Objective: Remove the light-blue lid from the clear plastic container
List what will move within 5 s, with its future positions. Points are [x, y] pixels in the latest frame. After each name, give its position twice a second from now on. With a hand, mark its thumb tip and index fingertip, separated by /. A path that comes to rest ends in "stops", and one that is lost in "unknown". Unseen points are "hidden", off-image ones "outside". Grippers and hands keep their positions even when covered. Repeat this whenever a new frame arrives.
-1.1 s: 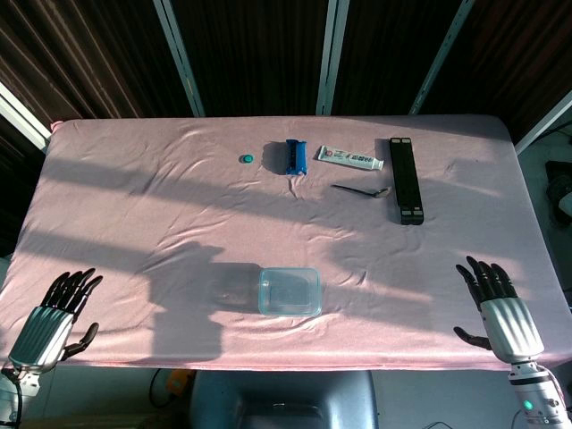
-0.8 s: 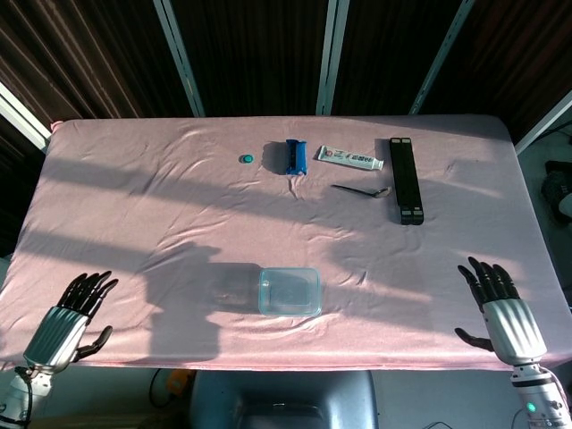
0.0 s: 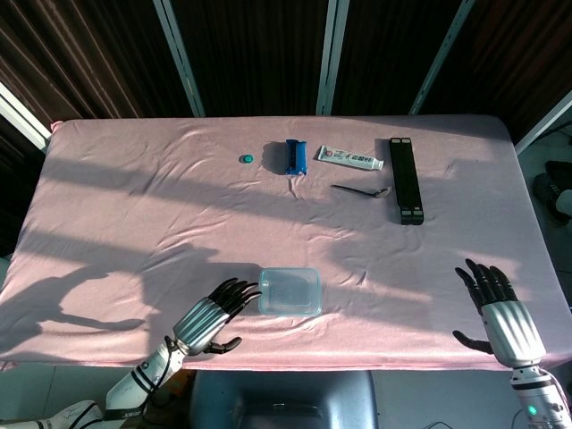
light-blue lid: [290, 291] [290, 291] [290, 291] [291, 289] [292, 287] [294, 295] [298, 301] stops
clear plastic container: [290, 293] [290, 293] [290, 293] [291, 290] [292, 289] [294, 296] [298, 302] stops
left robot hand: [240, 339]/[261, 293] [272, 332]/[294, 288] [277, 319]/[299, 276] [278, 314]/[298, 271] [280, 311]/[298, 266] [281, 319]/[300, 274] [284, 326]/[304, 282] [284, 327]/[304, 282] [282, 328]/[303, 283] stops
right robot hand: [453, 332]/[455, 268] [452, 334]/[453, 270] [454, 336]/[453, 272] [457, 336]/[458, 272] [449, 336]/[445, 273] [420, 330]/[407, 273] [363, 322]/[345, 288] [325, 332]/[313, 316] [321, 331]/[310, 315] stops

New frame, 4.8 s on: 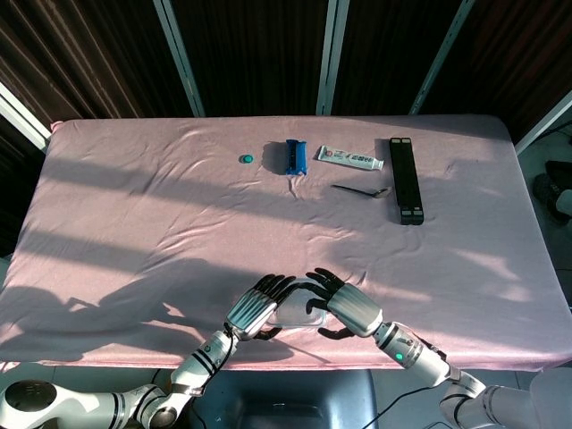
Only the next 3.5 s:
light-blue lid: [296, 303] [296, 303] [300, 306] [299, 311] [299, 306] [311, 284] [334, 277] [340, 279]
clear plastic container: [296, 304] [296, 304] [300, 308] [303, 321] [306, 331] stops
left robot hand: [281, 328]/[299, 285] [279, 329]/[299, 285] [278, 335]/[300, 294] [278, 338]/[301, 298] [274, 331]/[297, 291] [263, 323]/[285, 282] [232, 312]/[250, 269] [174, 306]/[186, 261]
right robot hand: [318, 330]/[308, 314] [318, 325]/[309, 308] [316, 317]/[308, 303] [315, 316]/[309, 308] [317, 309]/[312, 303] [332, 291]/[327, 286] [349, 281]/[331, 257] [376, 309]/[352, 262]

